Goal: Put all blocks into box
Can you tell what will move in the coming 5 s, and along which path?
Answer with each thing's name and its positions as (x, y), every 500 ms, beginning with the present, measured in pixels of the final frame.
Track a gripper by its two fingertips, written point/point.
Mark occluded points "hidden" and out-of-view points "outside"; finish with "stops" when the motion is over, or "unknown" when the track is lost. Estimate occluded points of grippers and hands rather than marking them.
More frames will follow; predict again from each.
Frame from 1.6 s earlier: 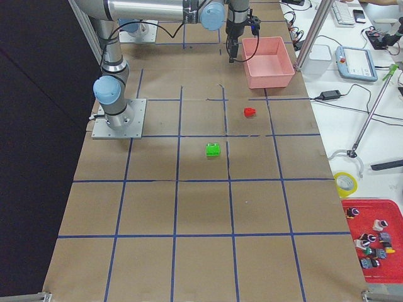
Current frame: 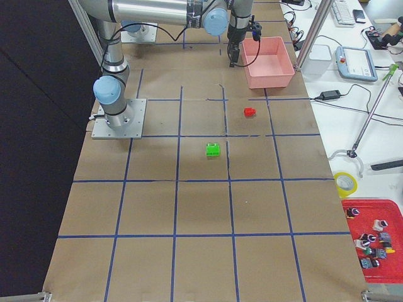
robot's left gripper: outside outside outside outside outside (219, 4)/(209, 7) (216, 10)/(207, 13) (214, 12)/(205, 15) (213, 12)/(206, 15) (212, 12)/(209, 13) (212, 10)/(211, 11)
robot's right gripper: (231, 54)/(232, 67) (233, 68)/(234, 81) (232, 91)/(234, 107) (231, 113)/(234, 130) (222, 131)/(223, 146) (211, 135)/(212, 149) (208, 142)/(211, 156) stops

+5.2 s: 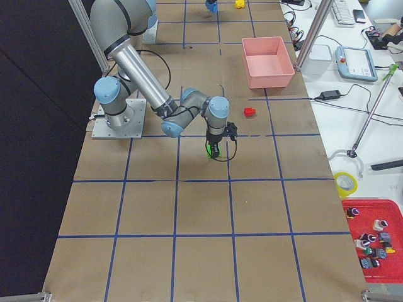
green block: (213, 150) (222, 139) (230, 128) (242, 105) (254, 81) (266, 57) (257, 68) (254, 72) hidden hidden hidden
blue block: (212, 7) hidden hidden hidden hidden hidden (259, 62) (259, 62) hidden hidden hidden
robot's left gripper: (213, 8)/(213, 8) outside outside outside (256, 19)/(257, 19) (260, 34)/(260, 34) (261, 33)/(265, 36) (260, 19)/(265, 24) outside outside outside
robot's right gripper: (210, 146)/(212, 157) (216, 146)/(218, 156) (229, 124)/(232, 135) (241, 83)/(246, 93) (258, 62)/(266, 70) (265, 50)/(272, 57) (263, 44)/(274, 55) (263, 51)/(274, 63) (256, 76)/(265, 89) (258, 94)/(264, 107) (250, 101)/(252, 114)

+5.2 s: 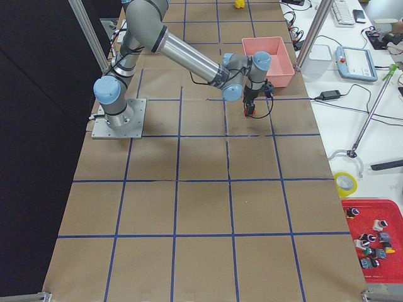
red block: (250, 112) (250, 112) (252, 105) (256, 93) (260, 82) (268, 59) (271, 50) (266, 57) stops
yellow block: (239, 4) (239, 4) (239, 4) (239, 4) (239, 4) (239, 4) (240, 3) (240, 2) hidden hidden (256, 26)
robot's left gripper: outside outside outside outside/(242, 2) (237, 1)/(241, 6) (237, 2)/(242, 7) (238, 4)/(241, 7) outside/(241, 1) outside outside (255, 14)/(257, 19)
robot's right gripper: (245, 102)/(247, 115) (245, 105)/(247, 117) (246, 107)/(247, 119) (245, 107)/(245, 112) (250, 90)/(250, 96) (261, 56)/(263, 62) (269, 40)/(271, 45) (266, 35)/(271, 46) (265, 41)/(270, 55) (256, 48)/(262, 61) (241, 32)/(248, 45)

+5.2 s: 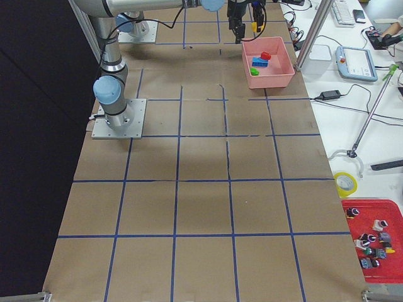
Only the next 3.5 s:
yellow block: (256, 26) (261, 41) (256, 49) (251, 56) stops
robot's left gripper: (256, 25)/(259, 30) (259, 41)/(262, 46) (255, 31)/(259, 39) (236, 9)/(240, 16) outside outside stops
robot's right gripper: (232, 30)/(238, 43) (220, 33)/(221, 47) (212, 40)/(212, 54) stops

